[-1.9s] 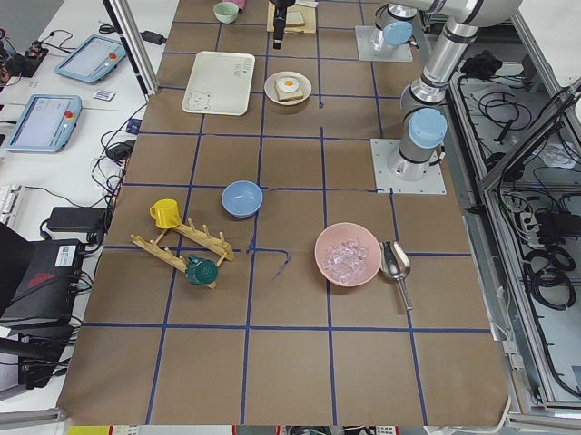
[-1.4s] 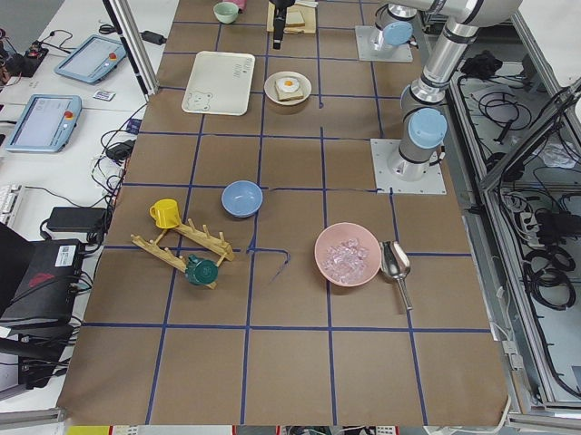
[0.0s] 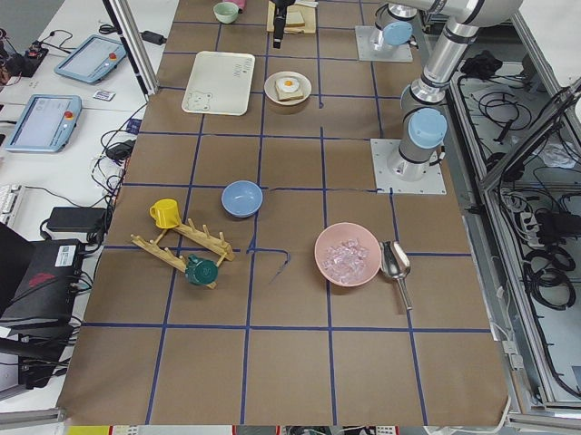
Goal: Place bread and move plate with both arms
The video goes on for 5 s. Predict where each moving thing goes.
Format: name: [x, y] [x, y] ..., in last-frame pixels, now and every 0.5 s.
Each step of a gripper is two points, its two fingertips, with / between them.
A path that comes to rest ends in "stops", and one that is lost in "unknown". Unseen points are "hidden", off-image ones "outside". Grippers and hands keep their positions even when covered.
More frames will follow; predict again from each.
robot's right gripper: outside outside outside outside [284, 2]/outside [283, 14]/[284, 2] [284, 21]/[285, 11] [286, 24]/[287, 16] [287, 27]/[288, 19] stops

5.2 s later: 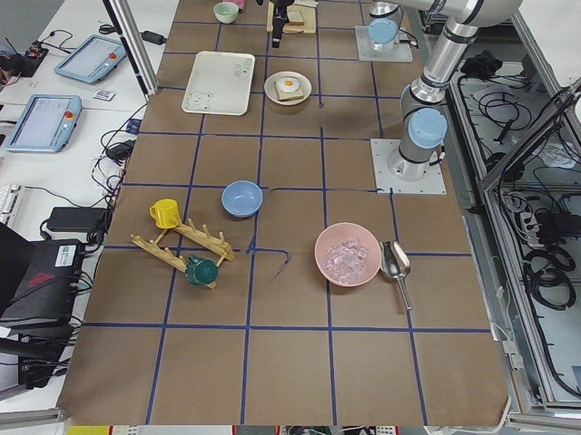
plain bread slice: [292, 16] [286, 6] [282, 10] [283, 29] [287, 54] [290, 75] [289, 77] stops
robot's right gripper: [287, 21]/[287, 21] [281, 6]/[281, 6] [275, 13]/[275, 13] [281, 48]/[281, 47] [284, 69]/[284, 69] [284, 74]/[284, 74] [281, 77]/[284, 73] [271, 72]/[282, 59] [272, 45]/[278, 31] [275, 17]/[276, 4] [271, 5]/outside

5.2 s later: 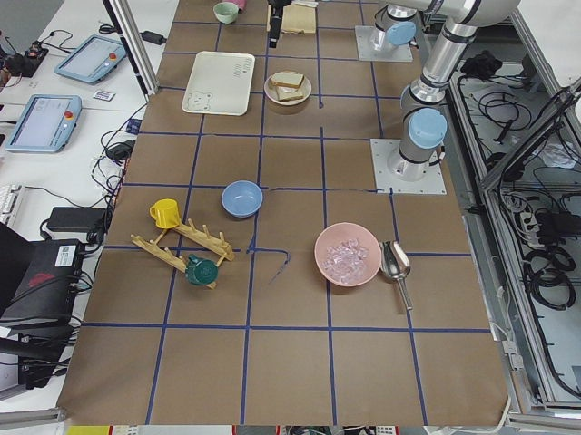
robot's left gripper: [273, 50]/[274, 32] [276, 51]/[277, 33] [277, 51]/[278, 33] [277, 50]/[278, 31] [277, 49]/[277, 31] [278, 59]/[277, 41] [285, 88]/[283, 71] [291, 106]/[290, 90] [292, 111]/[292, 99] [290, 110]/[290, 105] [284, 105]/[284, 104]
robot's right gripper: [272, 2]/outside outside outside outside outside stops

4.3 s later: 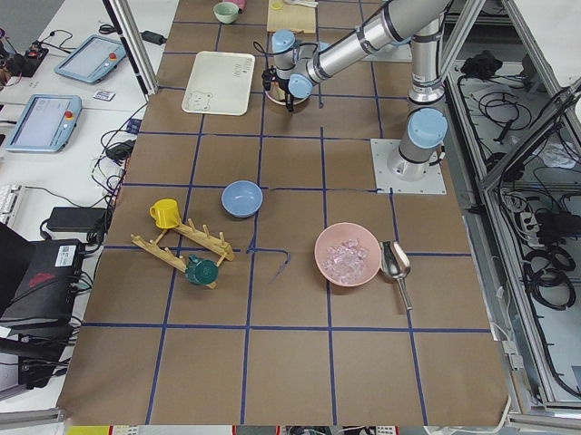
plain bread slice: [287, 80] [281, 78] [276, 77] [255, 75] [235, 73] [216, 72] [214, 73] stops
round cream plate: [288, 88] [282, 87] [276, 85] [256, 84] [236, 82] [218, 81] [216, 82] stops
bread slice with fried egg: [289, 88] [283, 87] [278, 86] [258, 85] [238, 83] [220, 82] [218, 83] stops
robot's left gripper: [291, 112]/[291, 103] [288, 107]/[288, 105] [278, 103]/[278, 102] [263, 95]/[263, 94] [241, 92]/[241, 91] [220, 93]/[220, 92] [216, 98]/[216, 97] [218, 102]/[217, 93] [232, 89]/[229, 70] [252, 65]/[249, 46] [274, 54]/[271, 35]

